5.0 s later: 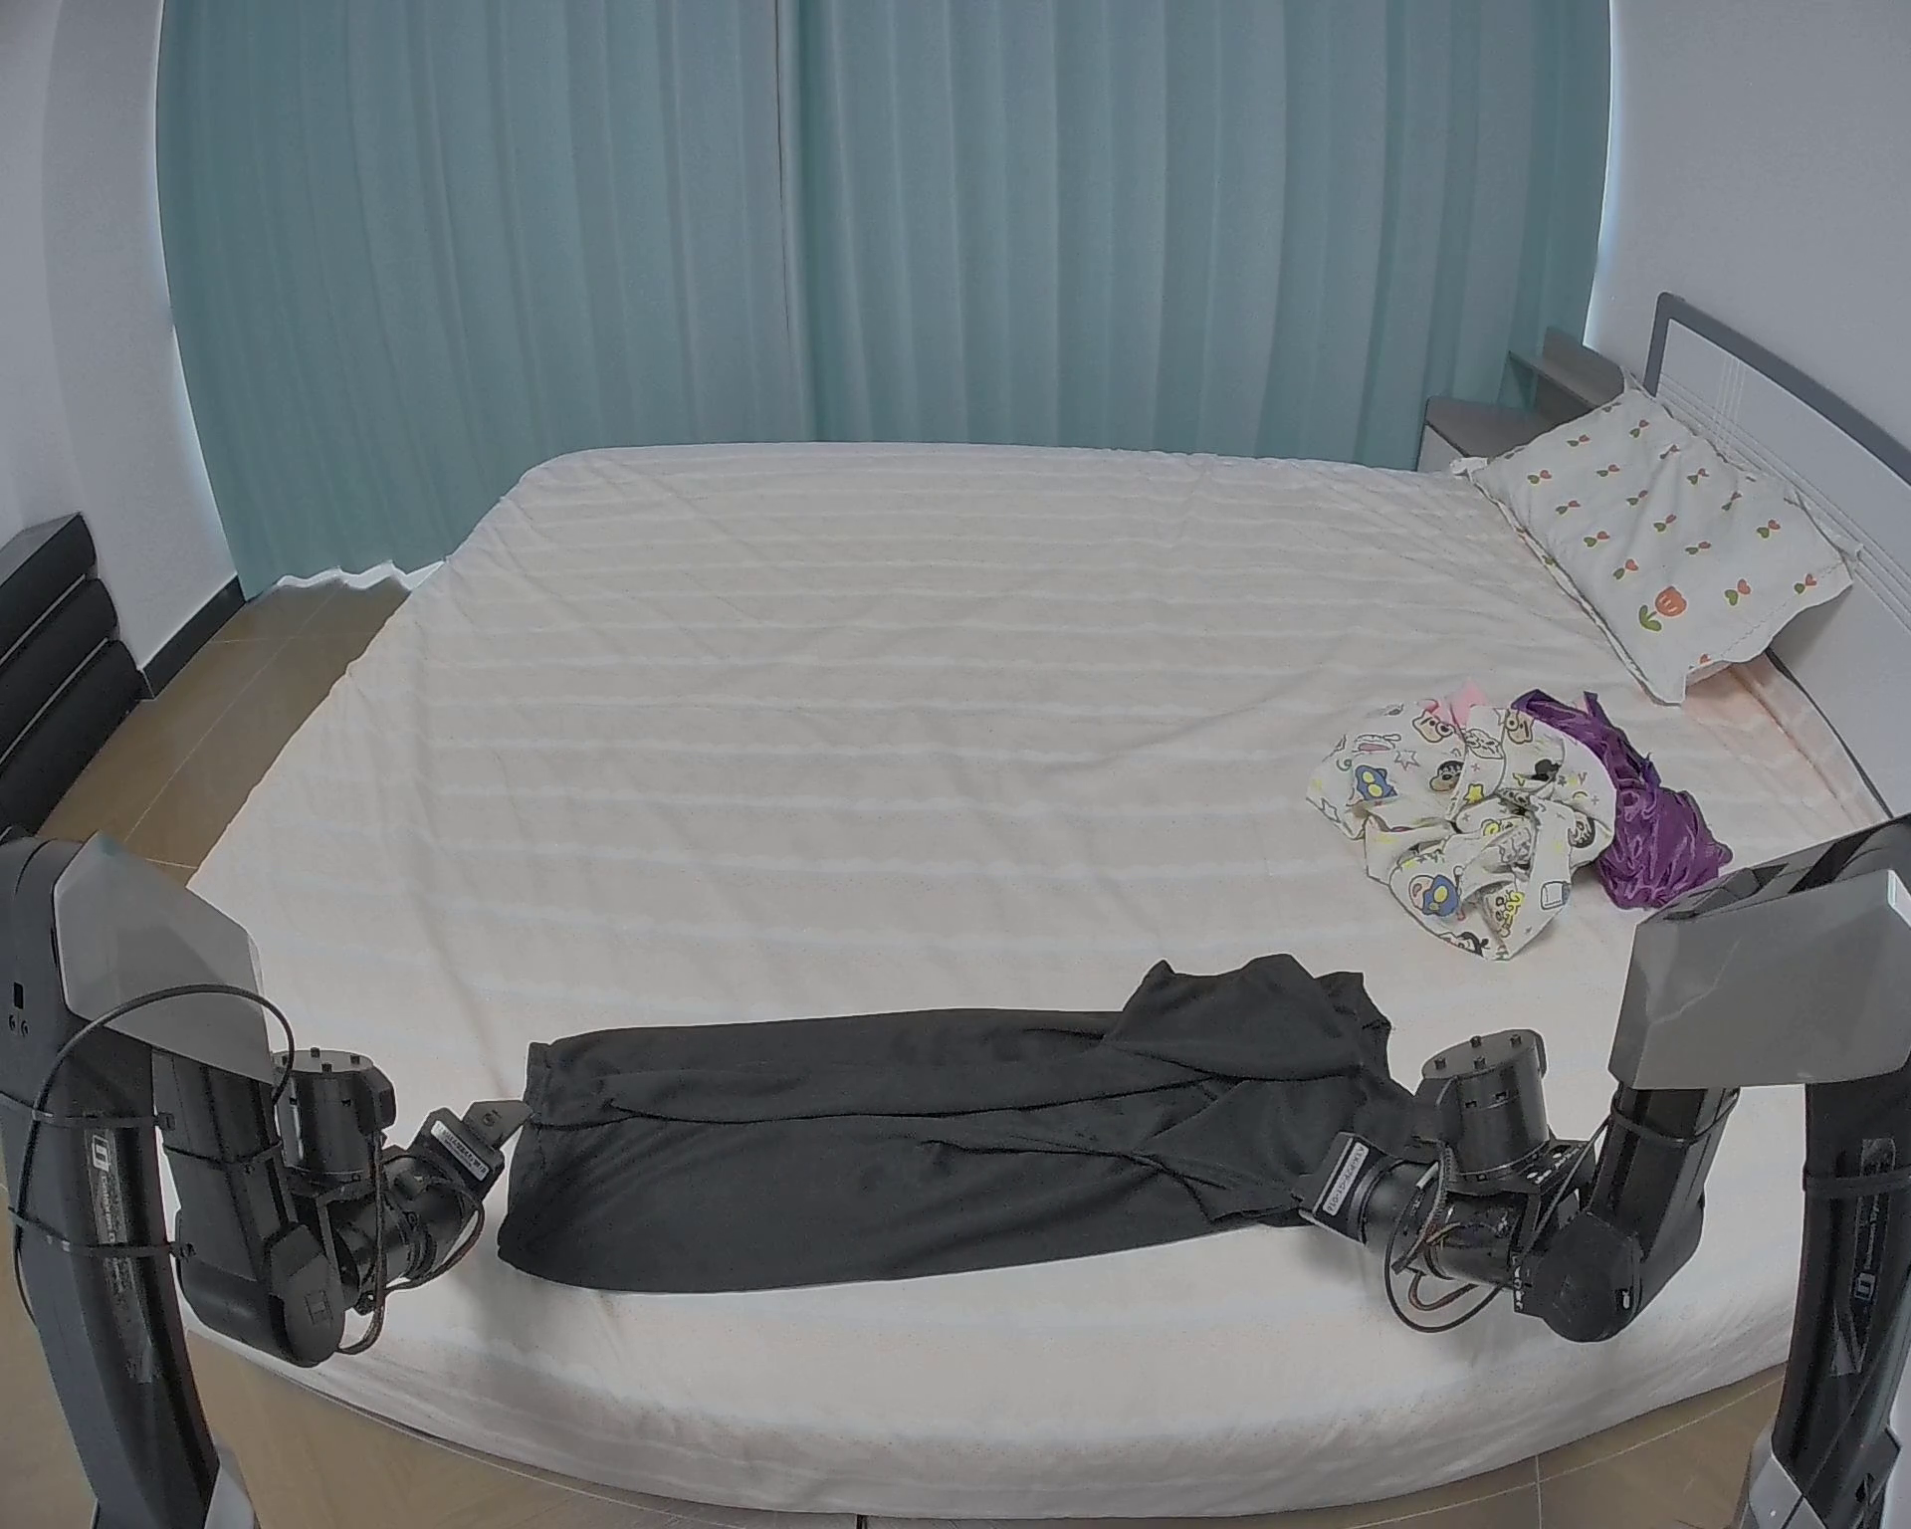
black T-shirt: (976, 1138) (976, 1138) (976, 1138) (976, 1138) (976, 1138) (976, 1138) (976, 1139) (976, 1155) (972, 1216) (964, 1230) (964, 1230)
robot's left gripper: (460, 1204)/(522, 1112) (460, 1203)/(522, 1111) (460, 1204)/(522, 1111) (460, 1204)/(522, 1111) (461, 1204)/(522, 1111) (460, 1202)/(521, 1109) (460, 1171)/(517, 1075) (452, 1161)/(506, 1062) (460, 1164)/(515, 1065) (455, 1160)/(513, 1062) (473, 1126)/(548, 1050)
robot's right gripper: (1302, 1182)/(1307, 1185) (1267, 1161)/(1359, 1207) (1294, 1049)/(1378, 1109) (1295, 1077)/(1358, 1122) (1351, 1114)/(1355, 1117) (1331, 1059)/(1409, 1124) stops

